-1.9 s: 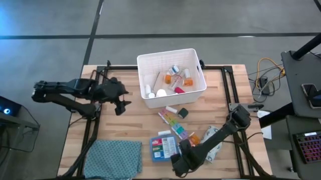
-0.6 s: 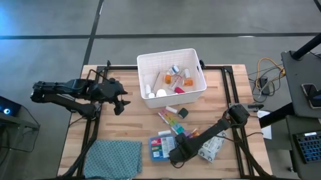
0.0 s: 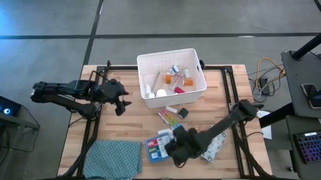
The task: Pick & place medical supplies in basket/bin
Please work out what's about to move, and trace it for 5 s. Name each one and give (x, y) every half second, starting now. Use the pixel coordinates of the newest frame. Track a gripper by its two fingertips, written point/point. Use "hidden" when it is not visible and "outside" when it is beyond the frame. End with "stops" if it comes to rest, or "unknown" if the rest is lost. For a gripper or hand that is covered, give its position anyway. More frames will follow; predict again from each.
orange pill bottle: hidden hidden (197, 136) (197, 136) hidden (197, 138) hidden (180, 81) hidden hidden (185, 78)
pink bottle with white cap: hidden hidden (193, 140) (193, 140) hidden (189, 147) (187, 149) (185, 151) (184, 154) (184, 154) hidden
robot's left gripper: (129, 94)/(132, 102) (127, 105)/(130, 113) (129, 118)/(131, 125) (130, 117)/(132, 125) (131, 117)/(132, 125) (131, 117)/(132, 125) (131, 117)/(132, 125) (131, 116)/(132, 124) (130, 117)/(132, 124) (130, 118)/(132, 125) (132, 120)/(133, 127)
robot's right gripper: (171, 139)/(177, 136) (171, 84)/(177, 82) (168, 82)/(180, 78) (187, 121)/(200, 115) (192, 136)/(202, 131) (194, 139)/(202, 134) (194, 136)/(197, 134) (177, 108)/(181, 107) (175, 73)/(182, 72) (172, 93)/(183, 87) (181, 145)/(190, 136)

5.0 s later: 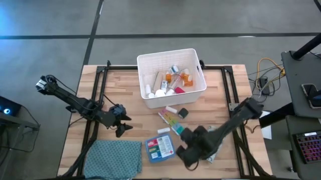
robot's right gripper: (181, 145)/(190, 136) (181, 154)/(188, 144) (182, 152)/(186, 145) (176, 133)/(178, 130) (177, 77)/(182, 75) (176, 89)/(186, 83) (191, 128)/(193, 115) (185, 118)/(181, 107) (184, 117)/(180, 107) (186, 120)/(186, 113) (179, 120)/(179, 119)

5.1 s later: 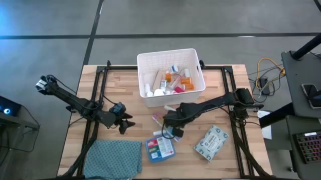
robot's left gripper: (133, 117)/(136, 123) (133, 118)/(135, 124) (133, 118)/(135, 124) (133, 118)/(135, 124) (133, 118)/(135, 124) (133, 118)/(135, 124) (133, 118)/(135, 124) (133, 118)/(135, 124) (134, 119)/(137, 124) (141, 124)/(143, 131) (150, 132)/(153, 139)
robot's right gripper: (179, 123)/(179, 121) (179, 126)/(180, 124) (182, 123)/(186, 113) (187, 121)/(182, 112) (186, 118)/(182, 110) (187, 118)/(184, 110) (188, 118)/(188, 115) (165, 118)/(166, 114) (169, 79)/(174, 74) (176, 90)/(181, 82) (179, 107)/(185, 100)

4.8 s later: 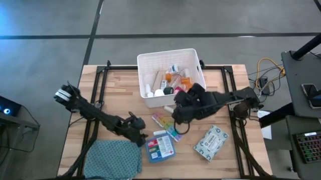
white gauze roll: (160, 132) (160, 132) (161, 131) (161, 130) (161, 130) (166, 93) (156, 79) (147, 79) (147, 79) (147, 77) (147, 76)
robot's left gripper: (145, 129)/(149, 136) (151, 132)/(154, 140) (156, 126)/(158, 134) (160, 127)/(161, 135) (159, 130)/(159, 131) (165, 107)/(166, 108) (162, 63)/(166, 68) (152, 68)/(157, 78) (132, 84)/(138, 91) (129, 85)/(135, 92) (130, 85)/(135, 92)
robot's right gripper: (178, 102)/(184, 94) (181, 112)/(187, 105) (182, 113)/(189, 106) (183, 112)/(189, 105) (183, 110)/(189, 104) (190, 95)/(197, 88) (193, 97)/(200, 91) (185, 117)/(190, 110) (175, 117)/(178, 110) (168, 112)/(172, 107) (167, 113)/(168, 111)

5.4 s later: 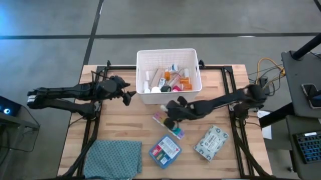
rainbow pill organizer: (169, 125) (169, 125) (169, 125) (169, 125) (170, 125) (170, 125) (170, 125) (169, 125) (169, 125) (174, 117) (170, 90)
white gauze roll: (166, 109) (177, 69) (178, 77) (179, 84) (180, 91) stops
robot's left gripper: (131, 84)/(136, 91) (141, 96)/(145, 103) (154, 111)/(153, 122) (163, 116)/(159, 125) (165, 115)/(161, 123) (167, 113)/(162, 121) (167, 115)/(162, 123) (166, 116)/(161, 124) (163, 117)/(160, 123) (166, 116)/(164, 124) (161, 77)/(163, 87)
robot's right gripper: (166, 111)/(166, 110) (175, 74)/(177, 72) (175, 72)/(181, 66) (180, 82)/(187, 74) (181, 85)/(187, 77) (181, 84)/(187, 77) (180, 84)/(187, 77) (179, 85)/(185, 78) (179, 85)/(185, 78) (182, 89)/(187, 82) (205, 91)/(208, 84)

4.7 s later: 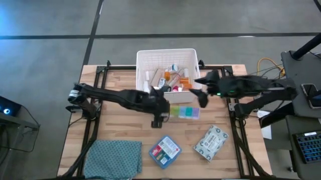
rainbow pill organizer: (178, 111) (165, 76) (158, 72) (157, 79) stops
patterned white packet: (211, 143) (211, 143) (211, 143) (211, 143) (211, 143) (211, 143) (209, 139) (206, 134) (204, 131) (201, 131) (199, 130)
robot's left gripper: (167, 106)/(167, 115) (154, 61)/(157, 69) (149, 68)/(152, 78) (143, 90)/(146, 101) (141, 117)/(144, 128) (154, 125)/(156, 134) (174, 124)/(176, 132) (192, 125)/(194, 135) (194, 122)/(194, 132) (192, 128)/(190, 137) (189, 129)/(188, 139)
robot's right gripper: (189, 89)/(194, 82) (203, 94)/(207, 88) (191, 111)/(195, 105) (191, 130)/(195, 124) (199, 148)/(202, 142) (220, 158)/(226, 153) (218, 150)/(223, 146) (207, 145)/(212, 139) (208, 145)/(214, 143) (205, 133)/(212, 132) (195, 134)/(201, 133)

